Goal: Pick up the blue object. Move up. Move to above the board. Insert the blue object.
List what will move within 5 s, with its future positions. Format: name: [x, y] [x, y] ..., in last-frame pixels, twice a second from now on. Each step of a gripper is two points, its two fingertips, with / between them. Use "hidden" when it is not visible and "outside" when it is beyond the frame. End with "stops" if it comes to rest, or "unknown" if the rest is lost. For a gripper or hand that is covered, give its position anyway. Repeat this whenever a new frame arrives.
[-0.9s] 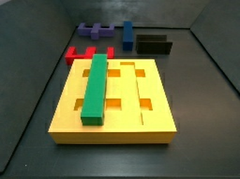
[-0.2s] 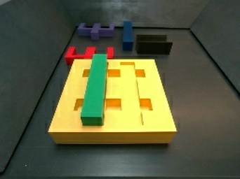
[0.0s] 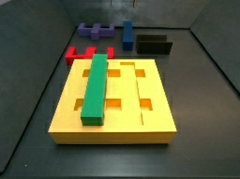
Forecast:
blue rectangular bar: [128, 35] [128, 35] [128, 35] [128, 35] [128, 35] [126, 35] [125, 35] [125, 35] [126, 27] [126, 5] hidden
robot gripper: [111, 6]/[134, 8] [118, 21]/[140, 23] [120, 30]/[141, 31] [117, 33]/[138, 33] [115, 34]/[136, 35] [117, 34]/[132, 34] [119, 34]/[130, 34] [119, 34]/[130, 34] [120, 26]/[131, 26] outside outside

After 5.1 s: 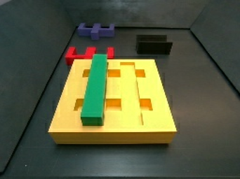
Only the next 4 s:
blue rectangular bar: hidden hidden hidden hidden [141, 30] [148, 55] [135, 77] [132, 85] [132, 90]
robot gripper: outside outside outside outside [125, 25]/[153, 25] [133, 51]/[158, 51] [122, 74]/[144, 74] [120, 82]/[141, 82] [121, 86]/[141, 86]

